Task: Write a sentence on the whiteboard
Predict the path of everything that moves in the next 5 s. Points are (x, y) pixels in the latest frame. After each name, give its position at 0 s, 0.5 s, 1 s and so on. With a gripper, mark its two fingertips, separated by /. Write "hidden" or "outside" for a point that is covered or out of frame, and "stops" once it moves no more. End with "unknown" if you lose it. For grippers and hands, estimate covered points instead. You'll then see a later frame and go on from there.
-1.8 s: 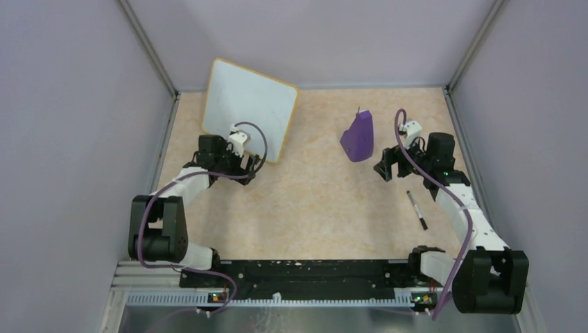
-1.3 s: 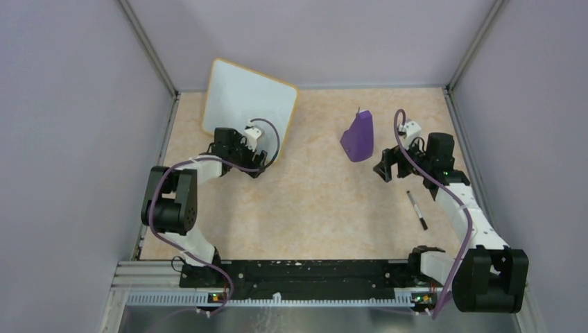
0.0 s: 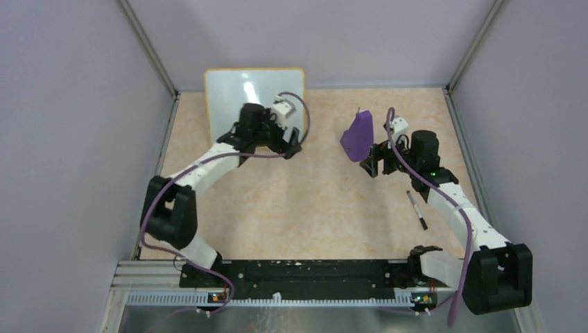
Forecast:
yellow-framed whiteboard: (254, 109) (254, 109) (254, 109) (254, 109) (254, 109) (263, 120) (275, 134) (284, 150) (287, 161) (290, 169) (293, 168)
robot's left gripper: (283, 135)/(300, 148) (208, 132)/(231, 126) (195, 136)/(217, 124) (193, 136)/(215, 124) (193, 136)/(214, 124) (194, 136)/(216, 125) (202, 119)/(226, 118) (222, 123)/(242, 132) (258, 135)/(273, 145) (266, 139)/(273, 143) (276, 139)/(276, 139)
robot's right gripper: (360, 163)/(378, 154) (305, 161)/(322, 152) (279, 150)/(293, 146) (276, 156)/(287, 154) (277, 153)/(285, 152) (285, 150)/(285, 150) (311, 165)/(312, 165) (327, 182)/(328, 181) (336, 188)/(337, 187) stops

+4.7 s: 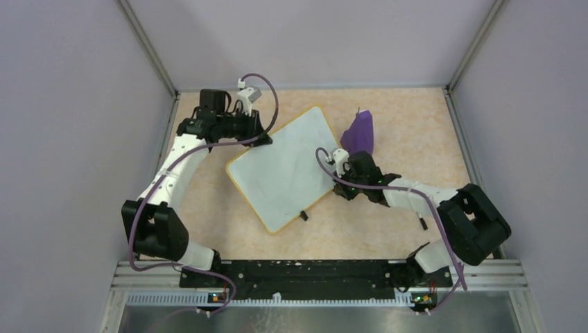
white marker pen: (417, 210) (417, 210) (417, 210) (417, 210) (417, 210) (417, 210) (418, 209) (404, 162) (377, 114) (375, 102) (374, 102)
black marker cap: (424, 224) (424, 224) (424, 224) (424, 224) (424, 224) (424, 224) (424, 221) (407, 178) (371, 132) (363, 121) hidden
robot's left gripper: (270, 140)/(272, 141) (277, 137)/(277, 137) (270, 134)/(280, 139) (257, 125)/(276, 134) (250, 120)/(271, 129) (248, 118)/(269, 128) (247, 117)/(269, 128) (246, 103)/(267, 114) (284, 109)/(301, 125) (327, 119)/(345, 141) (351, 121)/(365, 141)
robot's right gripper: (337, 190)/(337, 190) (337, 191)/(337, 191) (331, 198)/(342, 186) (366, 183)/(381, 169) (410, 203)/(420, 195) (410, 208)/(418, 203) (414, 203)/(415, 203) (400, 156)/(401, 156) (379, 104)/(379, 104) (380, 97)/(380, 97) (371, 104)/(372, 104)

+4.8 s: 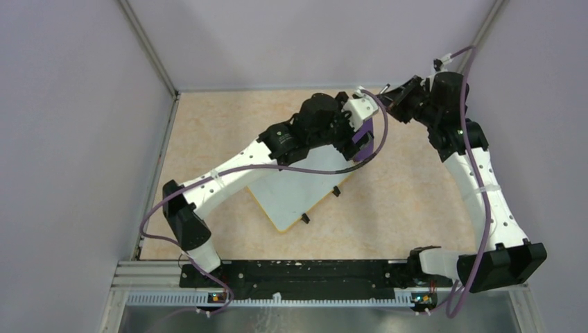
white marker pen: (375, 99) (371, 108) (351, 110) (336, 124) (332, 146) (332, 153) (333, 159) (337, 158) (342, 158) stops
robot's left gripper: (350, 118)/(366, 143) (352, 123)/(355, 128) (349, 127)/(349, 127) (318, 137)/(318, 137) (318, 156)/(318, 156) (320, 163)/(320, 163) (319, 164)/(319, 164) (320, 165)/(320, 165) (324, 164)/(324, 164) (323, 164)/(323, 166) (304, 143)/(308, 166)
robot's right gripper: (374, 99)/(375, 99) (368, 109)/(368, 109) (357, 105)/(367, 113) (350, 135)/(362, 133) (342, 152)/(346, 149) (336, 164)/(339, 161) (334, 161)/(337, 159) (333, 161)/(335, 159) (332, 162)/(333, 161) (333, 162)/(333, 162) (334, 155)/(334, 155)

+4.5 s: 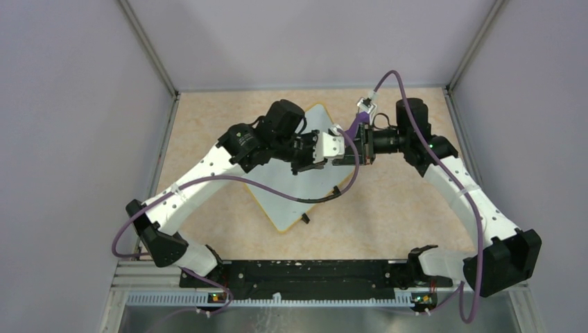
white marker pen: (342, 158) (342, 158) (342, 157) (348, 154) (381, 140) (401, 132) (410, 131) (411, 133) (412, 134) (411, 128) (391, 129)
robot's left gripper: (323, 163)/(323, 167) (304, 143)/(308, 167) (318, 156)/(318, 165) (317, 162)/(317, 164) (304, 170)/(305, 172) (353, 203)/(353, 204) (374, 217)/(374, 218) (378, 215)/(380, 220) (374, 212)/(378, 224) (361, 182)/(367, 202) (283, 117)/(296, 130)
robot's right gripper: (333, 162)/(333, 162) (334, 155)/(334, 155) (333, 155)/(333, 155) (341, 157)/(341, 157) (381, 139)/(381, 139) (402, 131)/(403, 131) (411, 131)/(411, 132) (410, 133)/(411, 134) (410, 134)/(411, 134) (407, 127)/(408, 128) (386, 128)/(387, 128)

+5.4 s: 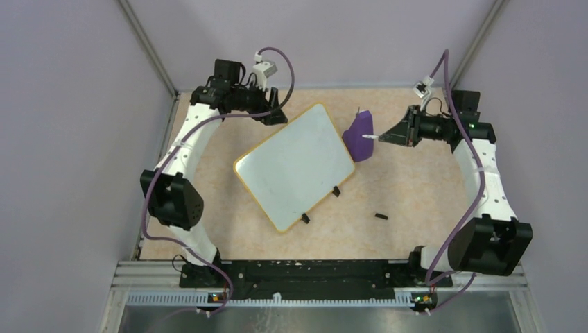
yellow-framed whiteboard: (295, 167) (296, 169) (297, 170) (299, 172) (299, 172) (299, 172) (302, 171) (307, 172) (311, 176) stops
white marker pen: (384, 138) (376, 144) (369, 150) (361, 155) (317, 165) (297, 169) (296, 166) (288, 165) (287, 165) (283, 163) (279, 162)
robot's left gripper: (276, 114)/(287, 120) (292, 121)/(295, 123) (300, 128)/(300, 128) (299, 129)/(304, 132) (257, 135)/(265, 138) (263, 144)/(265, 145) (271, 143)/(271, 143) (274, 145)/(274, 145) (280, 148)/(280, 148) (262, 145)/(264, 146) (263, 149)/(264, 149)
robot's right gripper: (379, 137)/(380, 137) (380, 141)/(380, 141) (377, 143)/(377, 143) (360, 154)/(360, 154) (314, 165)/(314, 164) (294, 168)/(294, 167) (293, 165)/(294, 164) (287, 162)/(288, 161) (283, 163)/(283, 161) (282, 164)/(282, 162) (274, 162)/(275, 161)

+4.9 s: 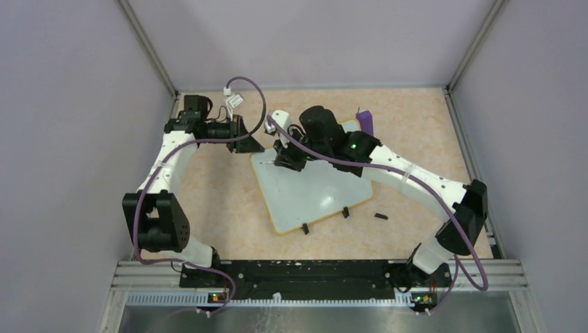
robot's right gripper: (275, 162)/(275, 160) (272, 159)/(273, 158) (270, 159)/(270, 157) (270, 159)/(270, 157) (274, 172)/(274, 170) (274, 175)/(275, 173) (273, 164)/(274, 162) (270, 160)/(271, 159) (270, 161)/(270, 160) (270, 159)/(271, 158) (276, 156)/(276, 155)

